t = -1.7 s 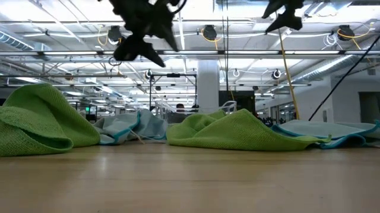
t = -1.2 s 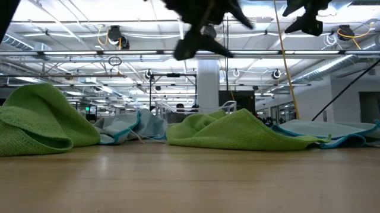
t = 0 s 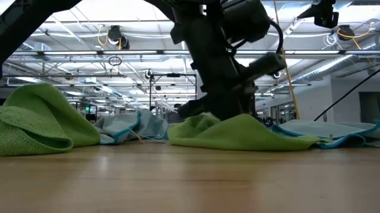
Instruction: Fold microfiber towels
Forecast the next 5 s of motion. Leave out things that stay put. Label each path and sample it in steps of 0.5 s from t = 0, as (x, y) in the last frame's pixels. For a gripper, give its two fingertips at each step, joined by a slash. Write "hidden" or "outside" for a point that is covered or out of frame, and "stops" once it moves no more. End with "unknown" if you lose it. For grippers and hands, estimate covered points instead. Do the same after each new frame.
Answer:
green microfiber towel: (239, 134) (245, 115) (248, 97) (242, 82) (235, 109) (232, 131) (227, 129) (222, 124) (243, 114) (208, 130) (173, 146)
robot's left gripper: (247, 137)/(248, 137) (244, 67)/(244, 67) (228, 5)/(228, 5) outside outside outside outside outside (162, 28)/(169, 22) (165, 140)/(173, 135) (102, 95)/(106, 88)
robot's right gripper: outside/(297, 16) outside/(299, 17) outside/(291, 8) outside/(277, 4) outside outside/(240, 7) (215, 87)/(232, 106) (182, 22)/(189, 65) outside/(262, 58) (304, 4)/(292, 66) (276, 60)/(281, 87)

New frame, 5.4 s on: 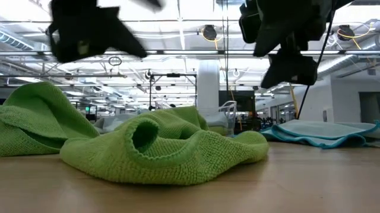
green microfiber towel: (166, 149) (166, 149) (165, 150) (164, 151) (163, 151) (169, 146) (171, 143) (172, 144) (173, 149) (178, 138) (190, 108)
robot's left gripper: (148, 54)/(163, 7) (116, 132)/(180, 91) (80, 134)/(147, 101) (106, 141)/(168, 112) (98, 164)/(121, 156) (125, 131)/(128, 130) (133, 123)/(136, 121) (136, 121)/(137, 121) (136, 122)/(137, 121) (141, 82)/(144, 80) (165, 54)/(181, 42)
robot's right gripper: (259, 61)/(267, 88) (320, 92)/(313, 111) (366, 99)/(343, 116) (377, 85)/(351, 103) (341, 75)/(323, 96) (238, 91)/(232, 111) (228, 121)/(220, 134) (227, 136)/(220, 146) (227, 139)/(225, 141) (231, 102)/(231, 103) (265, 56)/(265, 56)

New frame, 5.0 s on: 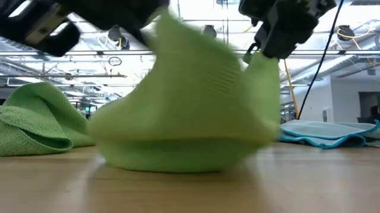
green microfiber towel: (190, 108) (194, 119) (199, 131) (203, 142) (204, 145) (206, 148) stops
robot's left gripper: (165, 54)/(181, 42) (241, 25)/outside (258, 53)/(289, 20) (268, 53)/(269, 51) (271, 51)/(272, 51) (278, 43)/(278, 43) (286, 38)/(286, 37) (286, 39)/(287, 38) (286, 38)/(287, 37) stops
robot's right gripper: (265, 56)/(265, 56) (284, 43)/(283, 43) (271, 39)/(271, 39) (273, 38)/(272, 40) (270, 19)/(254, 46) (276, 30)/(261, 50) (279, 18)/(254, 50) (290, 10)/(265, 43) (281, 24)/(274, 34) (285, 20)/(273, 36) (282, 22)/(277, 29)

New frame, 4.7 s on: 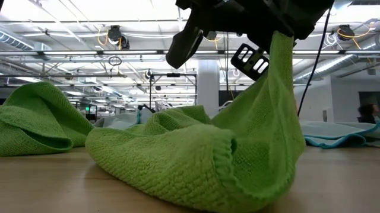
green microfiber towel: (208, 150) (208, 150) (208, 150) (208, 150) (206, 146) (204, 144) (200, 147) (185, 145) (162, 140) (157, 148) (205, 132)
robot's left gripper: (287, 36)/(288, 36) (287, 38)/(287, 37) (286, 39)/(287, 38) (287, 38)/(288, 37) (285, 39)/(290, 34) (233, 40)/outside (207, 102)/(226, 86) (36, 175)/(39, 171) (90, 50)/(95, 24) (113, 142)/(122, 130) outside
robot's right gripper: (284, 20)/(277, 30) (282, 21)/(275, 30) (283, 19)/(275, 31) (279, 25)/(278, 26) (278, 26)/(278, 26) (281, 20)/(281, 20) (276, 25)/(276, 25) (279, 39)/(279, 39) (274, 34)/(274, 34) (267, 40)/(267, 40) (252, 40)/(252, 40)

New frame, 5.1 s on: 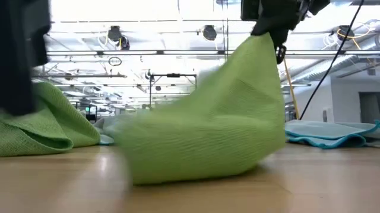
green microfiber towel: (217, 127) (249, 121) (249, 121) (246, 118) (231, 97) (209, 64) (207, 60) (205, 56) (203, 52) (226, 73) (245, 79)
robot's left gripper: (31, 111)/(16, 71) (196, 13)/outside (212, 104)/(224, 95) (201, 125)/(203, 119) (196, 43)/(196, 43) outside outside outside outside outside (181, 2)/(181, 1)
robot's right gripper: (251, 36)/(251, 36) (256, 28)/(256, 28) (257, 29)/(257, 29) (256, 36)/(256, 36) (235, 30)/(235, 30) (252, 6)/(252, 6) (292, 19)/(292, 19) outside outside (314, 22)/(314, 22) outside

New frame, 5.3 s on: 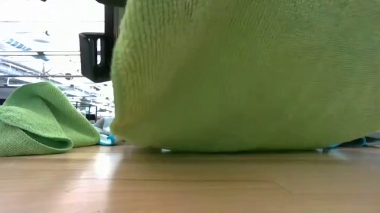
green microfiber towel: (255, 77) (255, 116) (255, 155) stops
robot's left gripper: outside (185, 25)/(186, 20) (153, 96)/(174, 45) (194, 130)/(208, 117) (167, 104)/(171, 102) (153, 120)/(155, 117) (152, 126)/(152, 124) (206, 90)/(207, 83) (163, 129)/(165, 126) (191, 93)/(194, 82) (145, 136)/(152, 132)
robot's right gripper: outside outside outside (367, 42)/(370, 75) (284, 38)/(286, 61) (239, 82)/(243, 95) (241, 128)/(241, 128) (259, 146)/(259, 146) (282, 164)/(282, 164) (283, 168)/(283, 168) (293, 173)/(293, 173)

